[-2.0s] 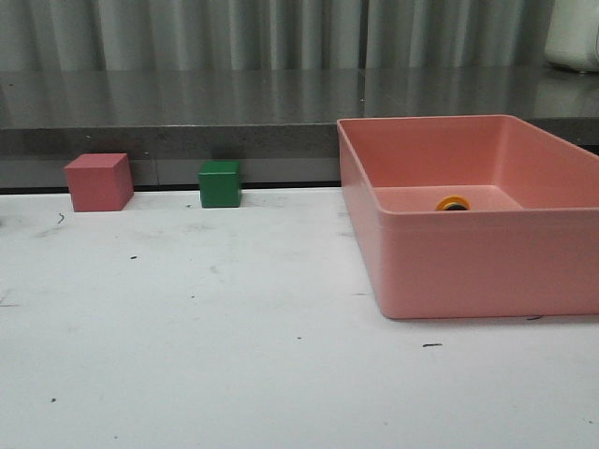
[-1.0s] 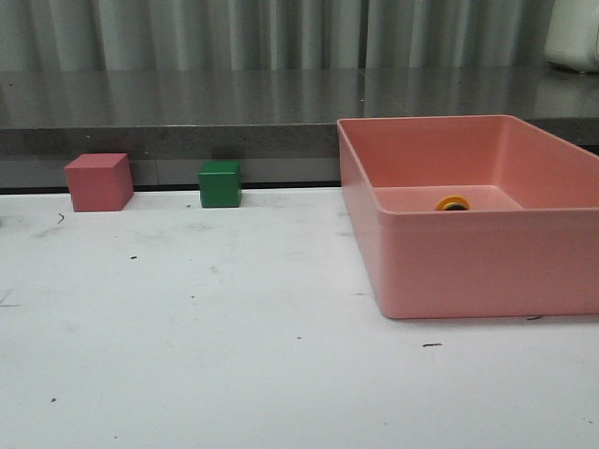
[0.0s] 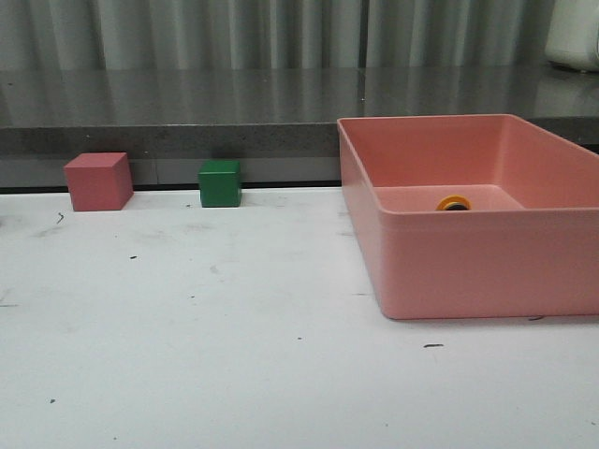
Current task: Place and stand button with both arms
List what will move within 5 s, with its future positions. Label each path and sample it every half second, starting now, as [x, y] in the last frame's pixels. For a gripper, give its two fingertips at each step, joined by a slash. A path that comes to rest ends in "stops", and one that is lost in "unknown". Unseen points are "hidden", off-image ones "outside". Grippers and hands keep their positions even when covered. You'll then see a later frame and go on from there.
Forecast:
robot's right gripper: outside outside outside outside outside outside [500, 32]/[576, 41] [454, 121]/[519, 133] [445, 181]/[507, 187] [445, 220]/[506, 224] [455, 231]/[491, 234]

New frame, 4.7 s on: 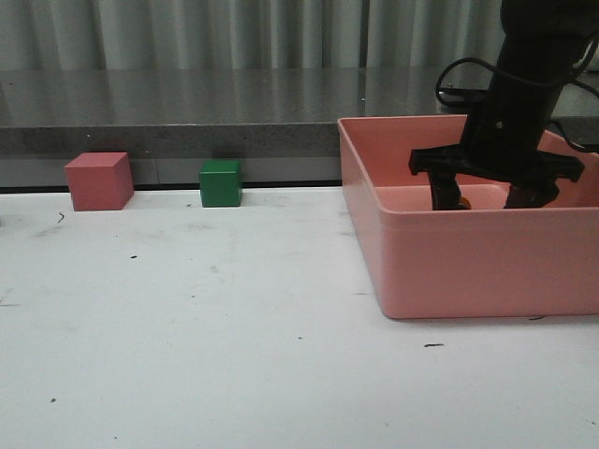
yellow-capped push button: [457, 226] [468, 226] [428, 145] [387, 64] [261, 85] [166, 197] [165, 251] [174, 262] [177, 272] [176, 277] [174, 279]
robot's right gripper: [447, 229]/[500, 233] [457, 231]/[493, 233] [460, 142]/[498, 146] [408, 22]/[447, 30] [219, 63]/[263, 73] [124, 212]/[170, 221] [141, 262]/[184, 273] [151, 262]/[192, 273] [155, 272]/[197, 283] [144, 270]/[204, 286] [124, 142]/[164, 157]

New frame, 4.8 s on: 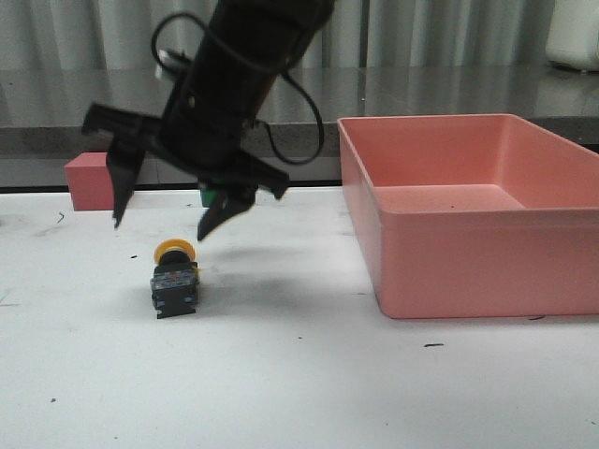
yellow-capped push button: [174, 279] [174, 279] [174, 279] [174, 279] [174, 279] [174, 279] [174, 279] [174, 279] [176, 278] [167, 276] [167, 231]
robot's left gripper: outside outside outside outside outside outside [57, 95]/[139, 87] [126, 239]/[202, 238] [156, 289]/[215, 289] [160, 283]/[191, 282] [179, 236]/[206, 236]
robot's right gripper: [128, 222]/[192, 242] [144, 111]/[146, 111] outside outside outside outside stops

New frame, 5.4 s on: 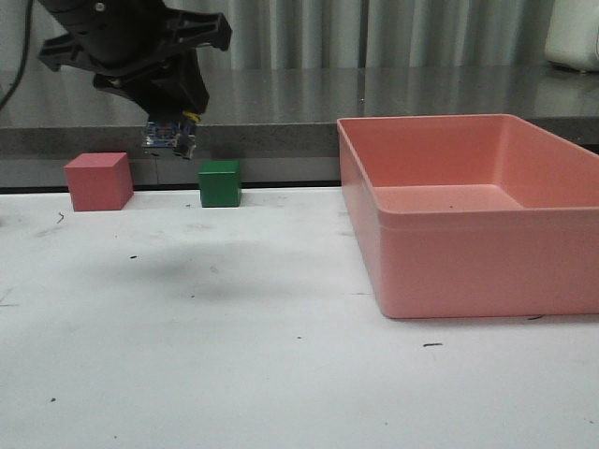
yellow-capped push button: [174, 118] [114, 80] [91, 94] [121, 160] [138, 214] [138, 251] stops
robot's left gripper: [173, 112]/[200, 108] [116, 69]/[144, 66] [93, 83]/[122, 80] [135, 172]/[161, 172] [151, 233]/[176, 234] [148, 252]/[173, 253] [143, 252]/[179, 253] [134, 225]/[185, 225] [91, 46]/[150, 39] outside outside

